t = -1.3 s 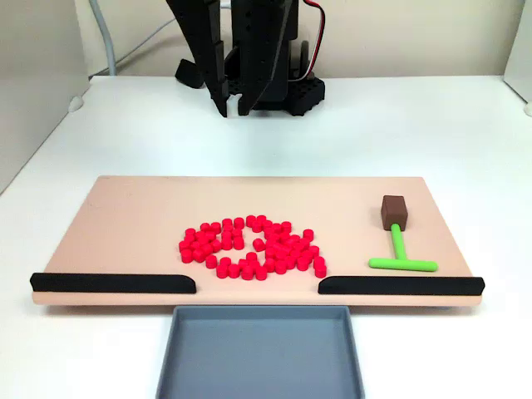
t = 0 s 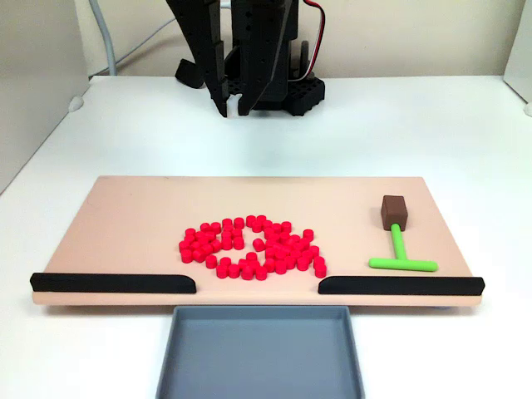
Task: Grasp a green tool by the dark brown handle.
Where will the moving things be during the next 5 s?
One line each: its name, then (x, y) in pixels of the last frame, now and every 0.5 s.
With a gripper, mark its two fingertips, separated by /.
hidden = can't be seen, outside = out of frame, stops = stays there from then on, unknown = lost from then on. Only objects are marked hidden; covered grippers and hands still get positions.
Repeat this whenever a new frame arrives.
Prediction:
gripper: (231, 117)/(231, 117) (231, 117)/(231, 117) (231, 117)/(231, 117) (263, 117)/(263, 117) (312, 131)/(313, 131) (358, 154)/(359, 154) (375, 169)/(375, 169) (401, 180)/(425, 180) (387, 184)/(435, 185) (373, 189)/(422, 190) (370, 203)/(419, 204)

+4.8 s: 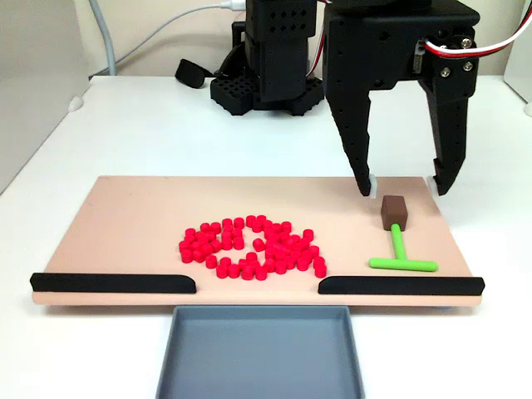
green tool with brown handle: (399, 239) (399, 239) (399, 239) (400, 239) (397, 239) (374, 219) (333, 174) (292, 130) (229, 132) (228, 138) (234, 139)
gripper: (370, 198)/(419, 200) (370, 209)/(418, 210) (368, 211)/(403, 212) (368, 210)/(397, 212) (371, 210)/(395, 211) (374, 208)/(388, 208) (365, 180)/(379, 181) (277, 109)/(292, 109) (217, 111)/(231, 112) (226, 116)/(240, 117) (226, 116)/(240, 117)

